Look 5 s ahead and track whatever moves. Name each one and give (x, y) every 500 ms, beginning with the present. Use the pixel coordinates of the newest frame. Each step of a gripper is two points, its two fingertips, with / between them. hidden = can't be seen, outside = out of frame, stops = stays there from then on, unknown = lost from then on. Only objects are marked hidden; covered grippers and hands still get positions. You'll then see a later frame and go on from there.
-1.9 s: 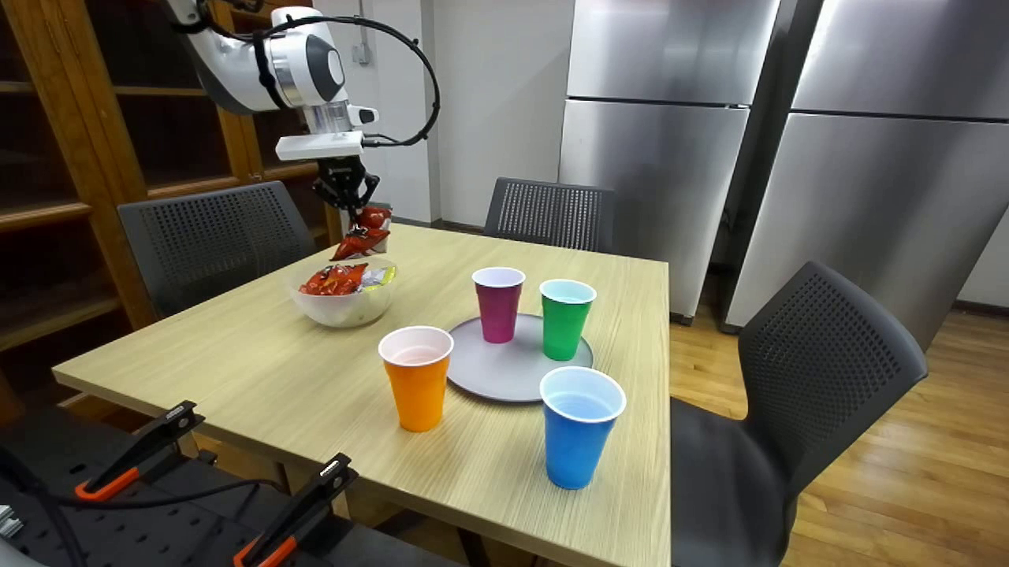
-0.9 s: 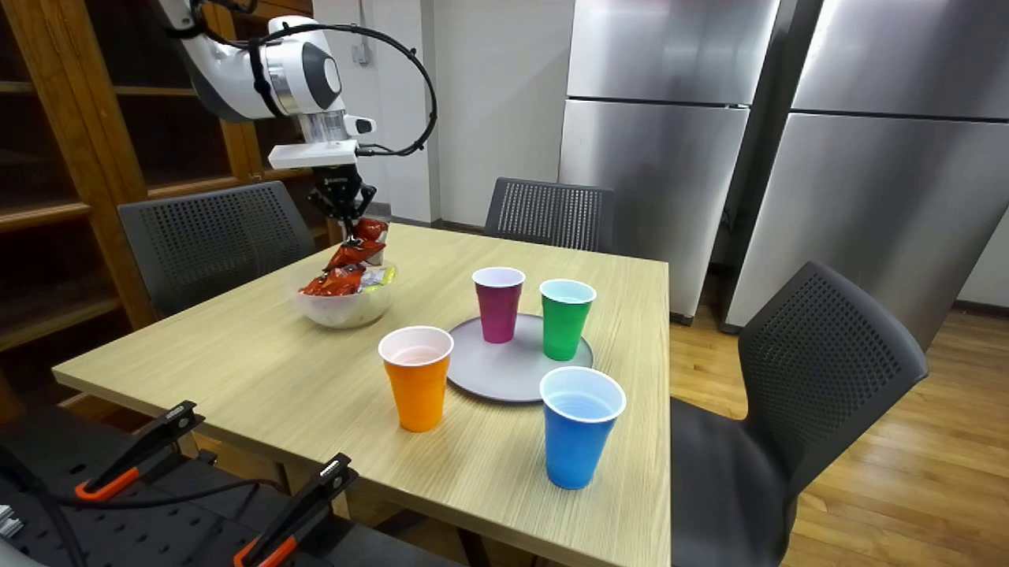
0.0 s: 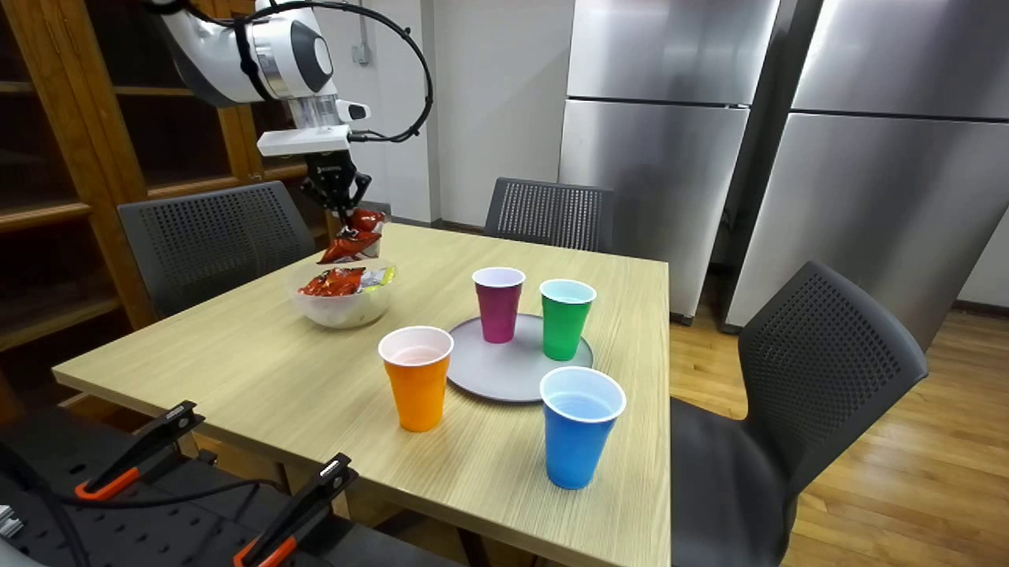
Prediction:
red chip bag: (355, 238) (353, 240) (352, 247) (352, 254) (354, 254) stops
gripper: (349, 228)/(349, 228) (348, 230)/(348, 230) (350, 236)/(350, 236) (349, 246)/(348, 246) (351, 247)/(350, 247) (366, 242)/(339, 245) (376, 231)/(329, 237) (374, 221)/(328, 228) (379, 208)/(333, 214) (399, 193)/(354, 199) (422, 191)/(378, 196)

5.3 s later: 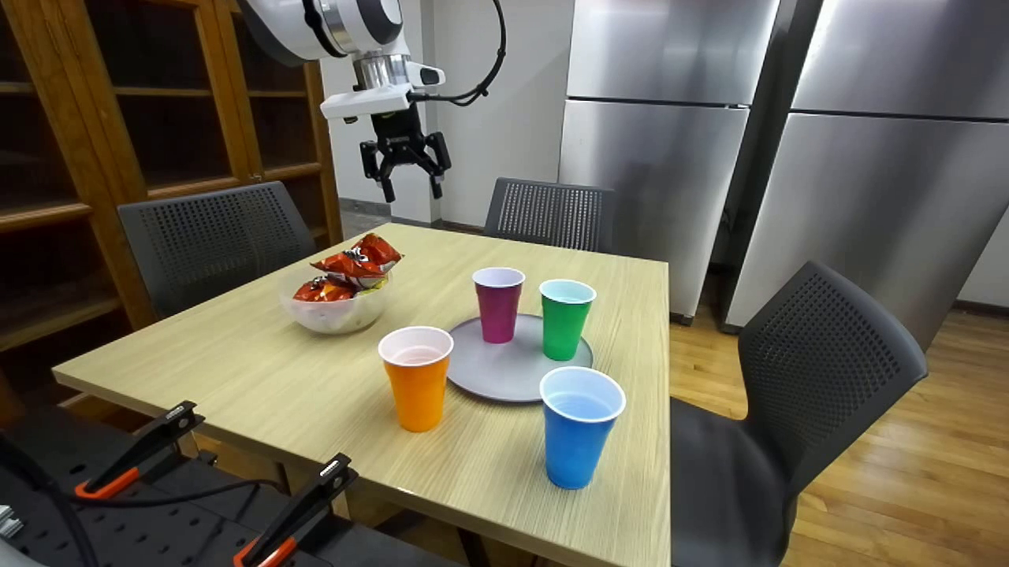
gripper: (438, 197)/(393, 202) (447, 210)/(402, 213) (447, 237)/(403, 234) (453, 253)/(409, 247) (452, 254)/(408, 248) (452, 255)/(408, 249) (453, 261)/(408, 256) (443, 270)/(397, 263) (435, 290)/(389, 280) (428, 307)/(383, 294) (423, 317)/(379, 303)

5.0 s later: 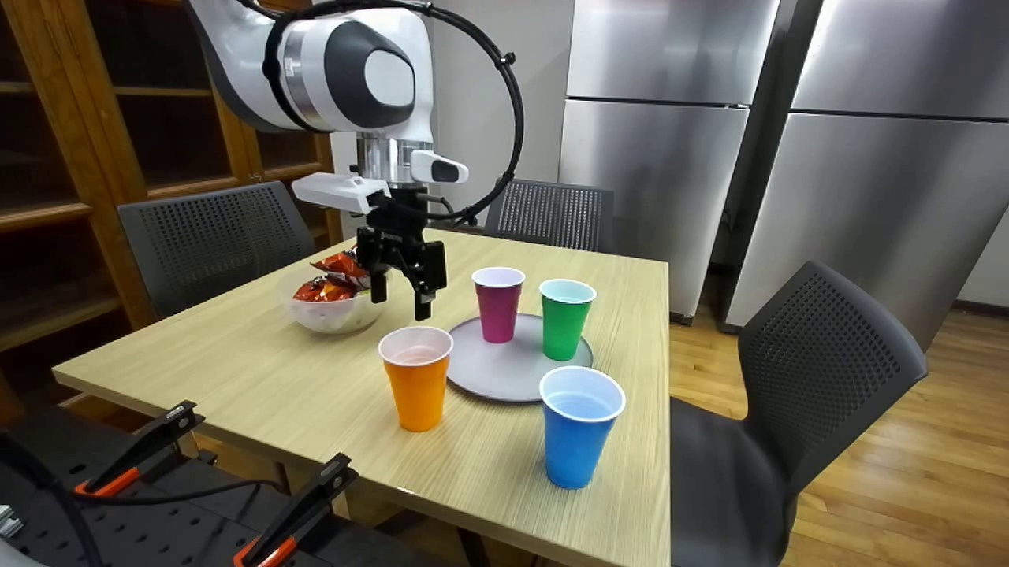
orange plastic cup: (416, 376) (416, 376) (416, 376) (418, 376) (421, 365) (423, 343) (431, 314) (444, 293) (456, 298) (469, 303) (477, 310)
gripper: (423, 317)/(379, 303) (420, 330)/(376, 314) (414, 348)/(375, 333) (406, 350)/(391, 344) (403, 346)/(401, 345) (406, 321)/(404, 320) (412, 289)/(409, 288) (429, 262)/(427, 261) (441, 265)/(439, 264) (455, 276)/(453, 276) (462, 288)/(460, 287)

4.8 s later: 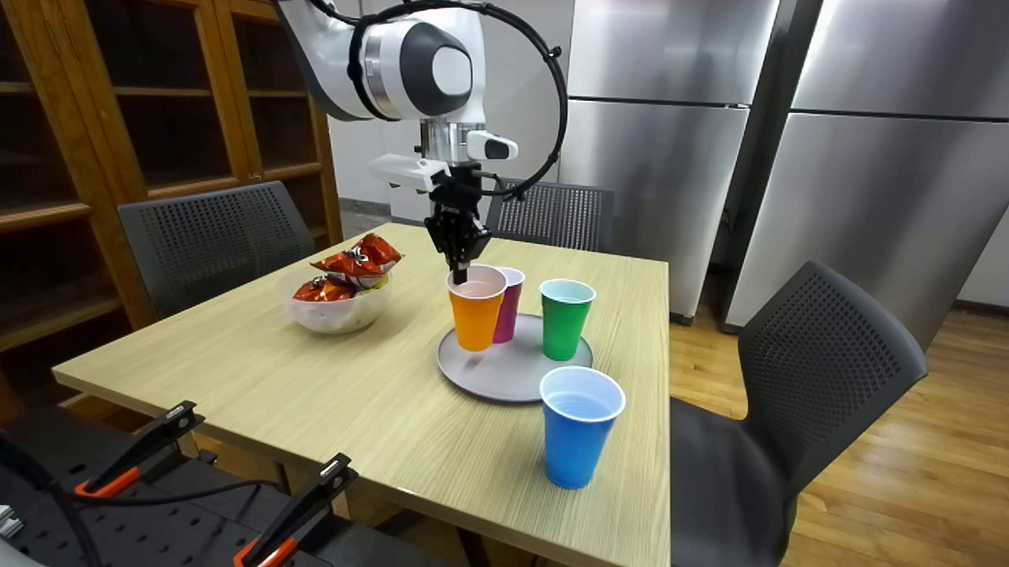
orange plastic cup: (476, 306) (479, 317) (481, 324) (474, 327) stops
gripper: (460, 283)/(458, 283) (464, 293)/(462, 292) (465, 300)/(463, 300) (472, 303)/(457, 298) (484, 288)/(449, 276) (486, 264)/(449, 250) (498, 264)/(463, 246) (523, 287)/(491, 262) (548, 319)/(518, 287) (555, 355)/(531, 316) (571, 371)/(549, 330)

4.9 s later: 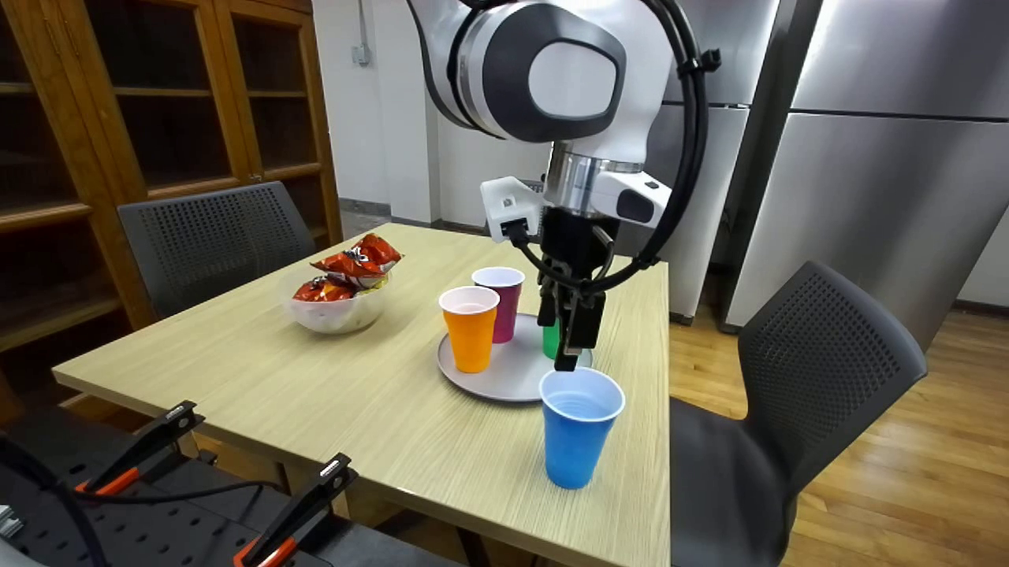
blue plastic cup: (579, 425) (579, 425) (579, 425) (583, 416) (588, 407) (582, 382) (569, 348) (554, 327) (544, 322) (543, 331) (541, 338)
gripper: (565, 369)/(544, 328) (585, 377)/(561, 338) (589, 392)/(568, 359) (584, 387)/(577, 376) (586, 379)/(585, 377) (577, 350)/(576, 348) (564, 316)/(563, 315) (541, 298)/(540, 296) (536, 294)/(534, 293) (534, 306)/(532, 304) (532, 311)/(531, 310)

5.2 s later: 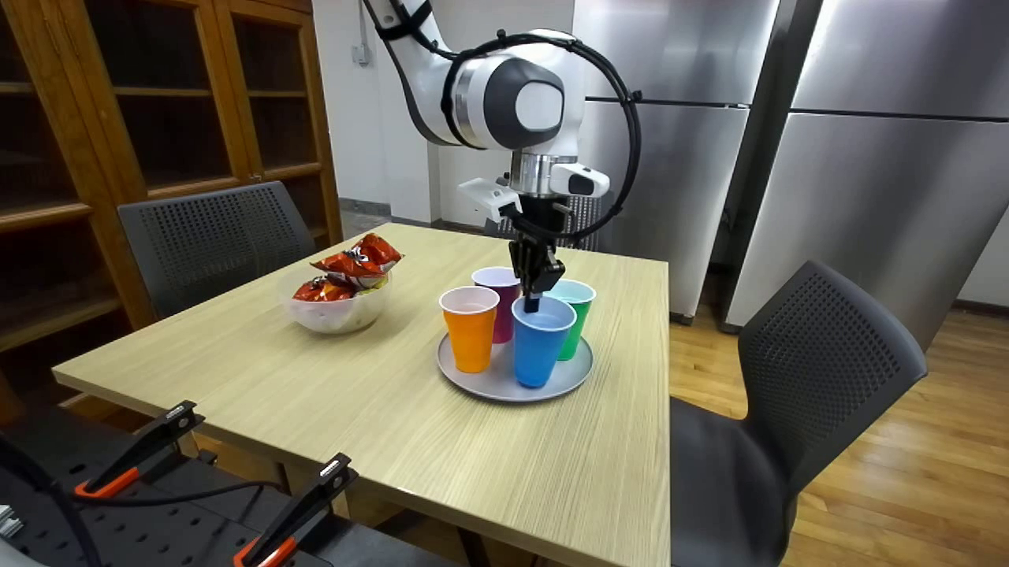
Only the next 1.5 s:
gripper: (531, 313)/(530, 312) (535, 317)/(523, 308) (548, 301)/(521, 282) (548, 270)/(520, 251)

